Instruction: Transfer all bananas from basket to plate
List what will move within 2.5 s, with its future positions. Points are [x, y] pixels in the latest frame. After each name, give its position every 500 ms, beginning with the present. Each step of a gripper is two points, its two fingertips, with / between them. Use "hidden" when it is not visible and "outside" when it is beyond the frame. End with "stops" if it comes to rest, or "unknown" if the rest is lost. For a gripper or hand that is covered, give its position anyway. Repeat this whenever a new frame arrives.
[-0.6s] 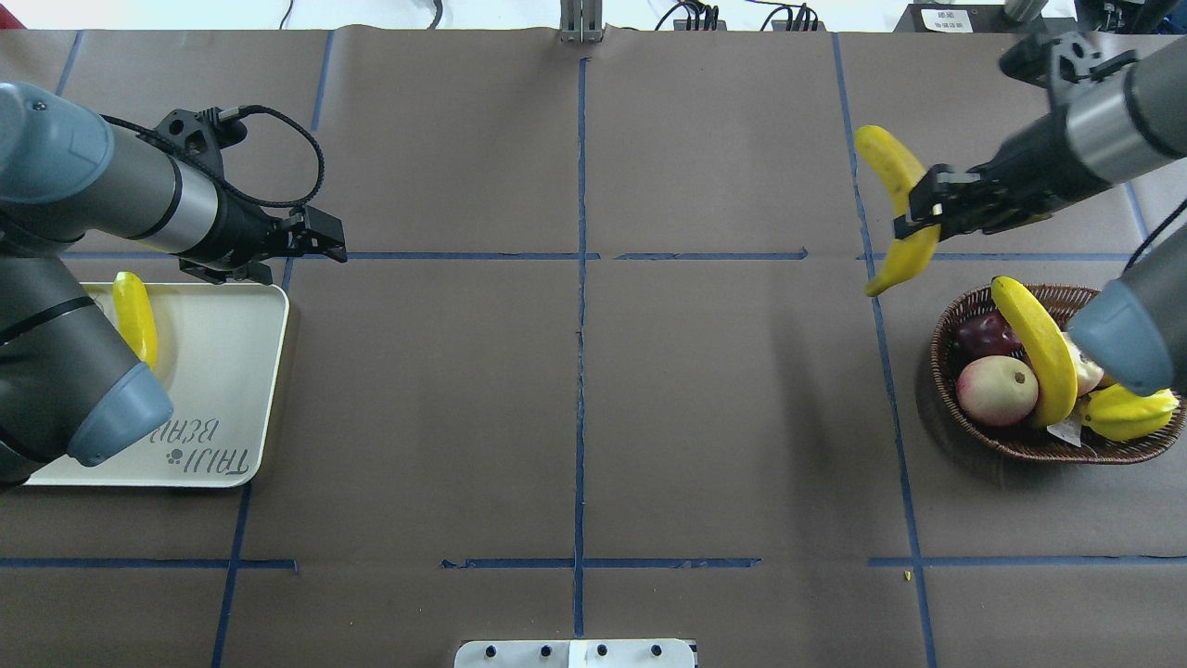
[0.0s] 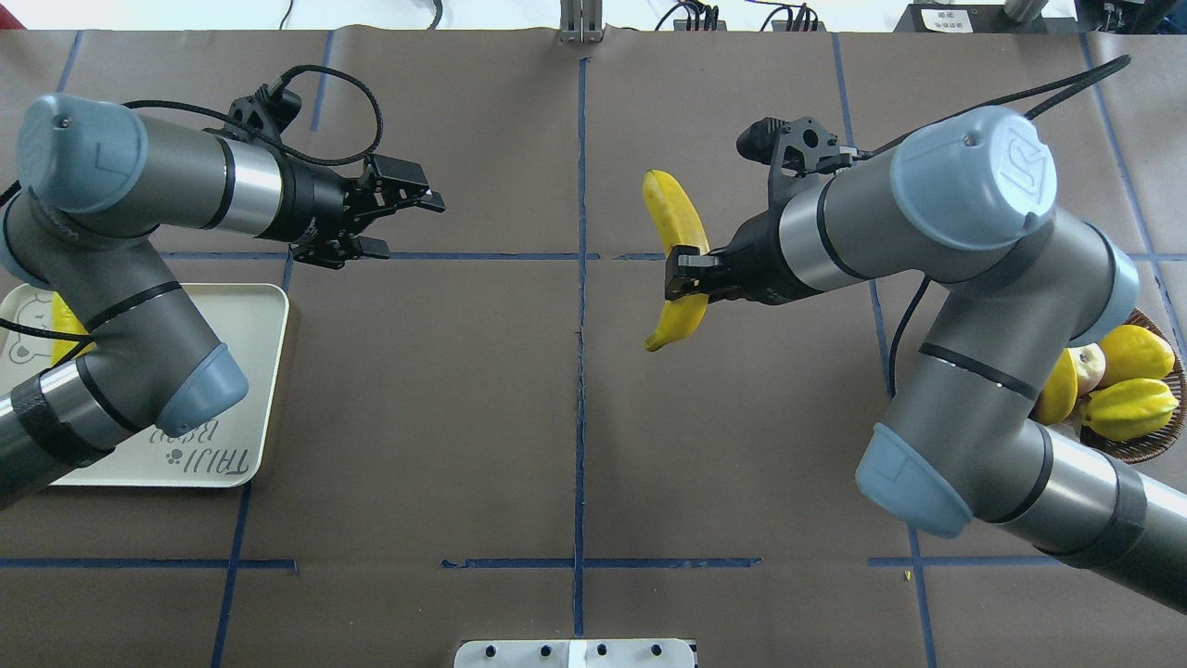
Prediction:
yellow banana: [681, 258] [641, 272] [623, 282] [619, 289] [615, 297] [612, 302]
robot's left gripper: [389, 248]/[439, 206] [479, 245]/[529, 191] [548, 257]/[598, 198] [586, 262]/[637, 202] [609, 263]/[638, 231] [613, 257]/[631, 237]
robot's right gripper: [669, 292]/[699, 295] [617, 315]/[649, 318] [609, 317]/[641, 320] [607, 317]/[639, 320] [605, 320]/[638, 323] [591, 322]/[649, 329]

